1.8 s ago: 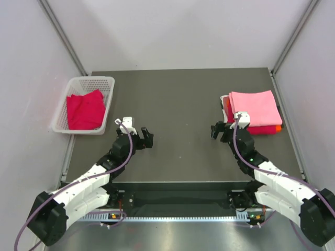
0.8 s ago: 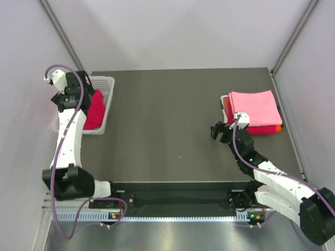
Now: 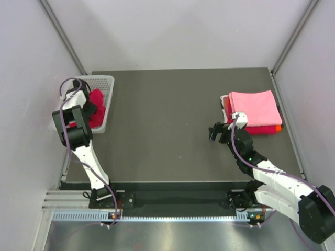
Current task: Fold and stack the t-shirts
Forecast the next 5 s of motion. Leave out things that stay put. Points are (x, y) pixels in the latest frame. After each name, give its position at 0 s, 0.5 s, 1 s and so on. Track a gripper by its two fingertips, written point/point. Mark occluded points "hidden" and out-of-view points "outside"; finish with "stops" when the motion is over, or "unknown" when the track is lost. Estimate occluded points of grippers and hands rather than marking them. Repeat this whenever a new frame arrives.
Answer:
red t-shirt: (86, 110) (90, 112) (134, 117) (176, 125) (181, 133) (181, 133) (181, 133) (181, 133) (180, 132) (184, 127) (192, 145)
robot's left gripper: (90, 121)/(94, 116) (87, 110)/(87, 110) (110, 82)/(110, 81) (157, 104)/(163, 100) (144, 129)/(156, 125) (142, 132)/(156, 130) (138, 129)/(151, 126) stops
robot's right gripper: (210, 127)/(227, 127) (210, 127)/(227, 127) (210, 127)/(228, 127) (211, 126)/(229, 126) (211, 129)/(225, 129) (208, 132)/(219, 131) (214, 143)/(215, 143) (209, 147)/(217, 148) (212, 139)/(212, 139) (187, 95)/(187, 95) (231, 106)/(231, 106)

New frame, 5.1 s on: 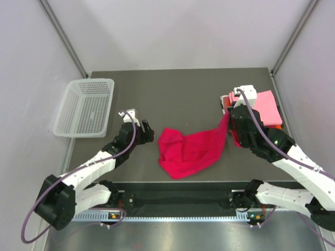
red t-shirt: (194, 150) (196, 151) (196, 151) (196, 151) (196, 151) (195, 152) (195, 152) (195, 152) (195, 152) (195, 152) (190, 139)
robot's left gripper: (141, 134)/(153, 132) (154, 147)/(164, 146) (161, 143)/(168, 142) (163, 142)/(168, 141) (161, 140)/(164, 139) (148, 127)/(148, 127) (140, 115)/(145, 112) (158, 140)/(165, 138) (163, 142)/(168, 140) (167, 142)/(167, 142) (155, 118)/(155, 118)
robot's right gripper: (234, 111)/(234, 111) (240, 119)/(240, 119) (239, 121)/(239, 121) (239, 122)/(239, 122) (239, 122)/(239, 122) (236, 131)/(236, 131) (234, 133)/(234, 133) (234, 134)/(234, 134) (235, 134)/(235, 134) (236, 135)/(236, 135) (233, 137)/(233, 137)

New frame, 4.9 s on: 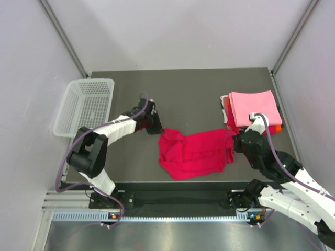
red t-shirt: (195, 152) (176, 104) (175, 117) (175, 130) (173, 131) (173, 131) (173, 131) (173, 131) (173, 130) (171, 133) (169, 138)
robot's left gripper: (164, 132)/(164, 132) (122, 70)/(122, 70) (105, 72)/(105, 72) (110, 96)/(110, 96) (108, 103)/(108, 103) (107, 103)/(107, 103) (106, 102)/(106, 102) stops
robot's right gripper: (235, 136)/(235, 136) (236, 118)/(236, 118) (222, 134)/(222, 134) (212, 143)/(223, 143) (204, 128)/(216, 127) (194, 128)/(205, 127) (181, 122)/(190, 120) (179, 129)/(185, 128) (191, 127)/(191, 127) (190, 158)/(192, 157) (202, 154)/(211, 153)

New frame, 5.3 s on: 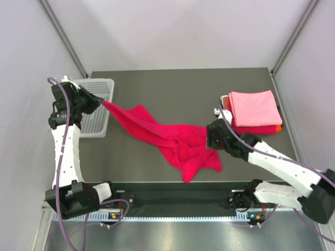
red t-shirt: (171, 140) (171, 140) (171, 140) (171, 139) (169, 139) (167, 140) (167, 142) (167, 142) (167, 142) (169, 138) (171, 133)
robot's left gripper: (103, 100)/(103, 100) (102, 98)/(102, 98) (102, 97)/(102, 97) (102, 98)/(102, 98) (102, 95)/(102, 95) (96, 76)/(96, 76) (99, 85)/(99, 85) (98, 85)/(98, 85) (98, 85)/(98, 85) (99, 87)/(99, 87) (103, 94)/(103, 94)
robot's right gripper: (208, 141)/(218, 141) (190, 146)/(199, 142) (188, 149)/(192, 148) (204, 148)/(204, 148) (222, 163)/(222, 163) (214, 168)/(223, 166) (205, 146)/(212, 146) (200, 144)/(206, 144) (200, 148)/(204, 148) (202, 138)/(202, 138) (213, 123)/(213, 123)

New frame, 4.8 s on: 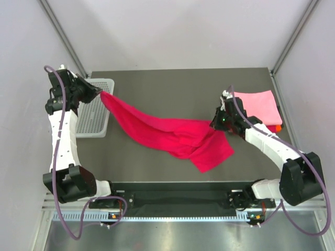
red t-shirt: (171, 133) (172, 133) (171, 140) (171, 139) (172, 140) stops
robot's left gripper: (101, 90)/(101, 90) (102, 94)/(102, 94) (106, 109)/(106, 109) (102, 97)/(102, 97) (104, 103)/(104, 103) stops
robot's right gripper: (211, 125)/(211, 125) (214, 125)/(214, 125) (217, 140)/(217, 140) (206, 124)/(211, 125) (213, 135)/(220, 136) (218, 157)/(223, 159) (215, 150)/(222, 152) (215, 141)/(224, 144) (216, 146)/(225, 149) (219, 139)/(219, 139) (217, 135)/(223, 136)

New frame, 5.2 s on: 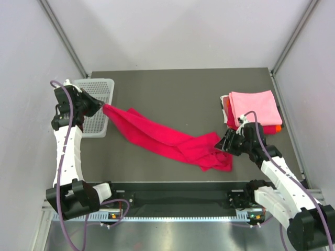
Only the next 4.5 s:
red t-shirt: (172, 141) (172, 141) (172, 141) (172, 141) (172, 141) (173, 141) (174, 141) (175, 141) (177, 141) (180, 141)
robot's left gripper: (103, 103)/(103, 103) (103, 103)/(103, 103) (103, 103)/(103, 103) (104, 103)/(104, 103) (107, 103)/(107, 103) (107, 102)/(107, 102) (105, 99)/(105, 99) (116, 102)/(116, 102) (116, 106)/(116, 106) (115, 117)/(115, 117)
robot's right gripper: (215, 146)/(222, 148) (211, 154)/(218, 157) (209, 145)/(217, 151) (212, 144)/(219, 151) (215, 148)/(216, 150) (224, 136)/(224, 136) (227, 132)/(227, 132) (227, 136)/(227, 136) (225, 124)/(225, 124) (229, 119)/(229, 119)

